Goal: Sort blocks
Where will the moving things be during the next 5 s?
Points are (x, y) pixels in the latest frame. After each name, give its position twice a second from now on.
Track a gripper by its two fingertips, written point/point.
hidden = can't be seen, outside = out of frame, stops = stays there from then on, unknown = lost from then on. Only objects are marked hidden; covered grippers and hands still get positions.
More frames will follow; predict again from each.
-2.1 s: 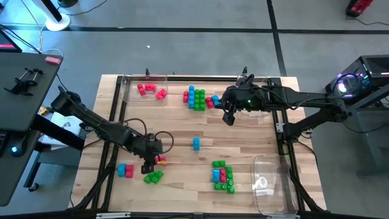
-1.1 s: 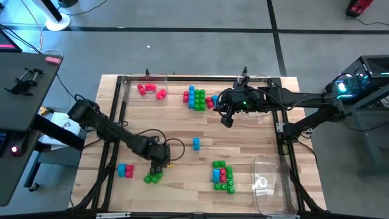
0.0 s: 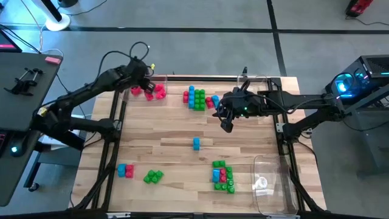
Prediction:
robot's left gripper: (143, 78)/(148, 81) (171, 88)/(175, 91) (177, 113)/(178, 117) (170, 114)/(170, 114) (170, 115)/(170, 115) stops
robot's right gripper: (215, 110)/(215, 110) (216, 103)/(216, 103) (204, 99)/(206, 97) (211, 96)/(211, 96) (213, 96)/(213, 96) (213, 100)/(213, 100) (211, 97)/(211, 97) (212, 99)/(212, 99) (207, 112)/(207, 112) (202, 126)/(202, 126) (198, 119)/(197, 119)

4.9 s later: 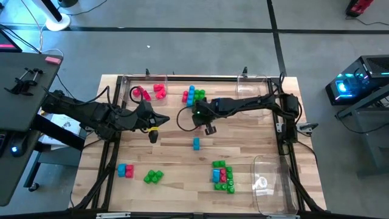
robot's right gripper: (198, 119)/(198, 119) (199, 123)/(197, 118) (200, 127)/(197, 122) (202, 132)/(201, 127) (194, 134)/(194, 130) (205, 130)/(202, 124) (204, 130)/(201, 121) (204, 127)/(205, 118) (207, 132)/(215, 129) (205, 133)/(215, 134) (206, 131)/(215, 133)

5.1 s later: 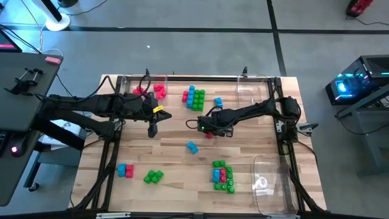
red block: (209, 134) (210, 128) (205, 99) (209, 82) (203, 94) (201, 98) (198, 97) (195, 96) (192, 97) (182, 91) (168, 87)
robot's left gripper: (172, 115)/(172, 115) (176, 111)/(176, 112) (189, 100)/(191, 104) (195, 90)/(197, 98) (197, 98)/(197, 109) (200, 99)/(200, 109) (201, 101)/(200, 112) (200, 97)/(200, 107) (201, 99)/(201, 104) (195, 98)/(196, 102) (155, 90)/(159, 92)
robot's right gripper: (208, 130)/(214, 132) (209, 124)/(210, 124) (205, 96)/(206, 96) (206, 76)/(206, 76) (201, 90)/(201, 90) (196, 93)/(196, 93) (196, 90)/(196, 90) (191, 92)/(191, 92) (191, 92)/(191, 92) (197, 85)/(200, 79) (206, 83)/(210, 76)

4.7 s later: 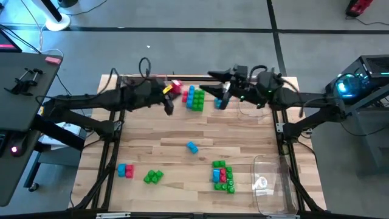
red block: (176, 87) (163, 87) (158, 89) (159, 92) stops
robot's left gripper: (178, 88)/(181, 91) (154, 89)/(158, 91) (148, 91)/(157, 94) (158, 112)/(165, 116) (137, 168)/(147, 173) (130, 169)/(131, 169) (125, 169)/(125, 169) (126, 167)/(126, 167) (130, 165)/(130, 165) (127, 168)/(127, 168) (141, 157)/(141, 157)
robot's right gripper: (204, 81)/(208, 73) (206, 85)/(210, 78) (212, 86)/(216, 79) (213, 91)/(217, 84) stops

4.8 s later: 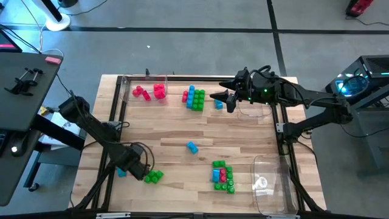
red block: hidden hidden hidden (149, 150) (148, 152) (145, 137) (141, 112) (138, 91) (142, 90) (146, 89) (147, 89)
robot's left gripper: (133, 165)/(133, 165) (147, 146)/(147, 146) (142, 152)/(143, 153) (142, 145)/(152, 151) (147, 146)/(156, 152) (145, 149)/(154, 155) (154, 147)/(156, 149) (150, 88)/(154, 91) (141, 77)/(148, 81) (173, 81)/(178, 84) (185, 89)/(185, 89)
robot's right gripper: (214, 91)/(219, 84) (214, 91)/(219, 84) (214, 92)/(219, 85) (215, 94)/(219, 87) (213, 95)/(218, 88) (213, 95)/(218, 88) (213, 95)/(218, 88) (215, 99)/(217, 93) (216, 107)/(217, 100) (216, 108)/(218, 101) (219, 105)/(221, 97)

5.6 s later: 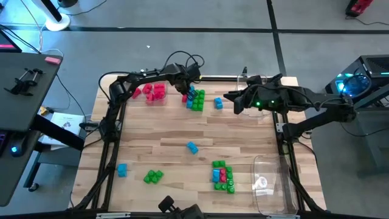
red block: (185, 97) (185, 97) (184, 97) (181, 104) (177, 113) hidden (179, 134) (183, 132) (178, 136) (179, 138) (173, 129)
robot's left gripper: (184, 92)/(184, 92) (186, 93)/(186, 93) (186, 97)/(186, 97) (181, 102)/(181, 102) (181, 127)/(181, 127) (169, 133)/(169, 133) (170, 130)/(170, 130) (179, 133)/(182, 137) (176, 129)/(184, 136) (177, 132)/(184, 139) (175, 126)/(177, 129)

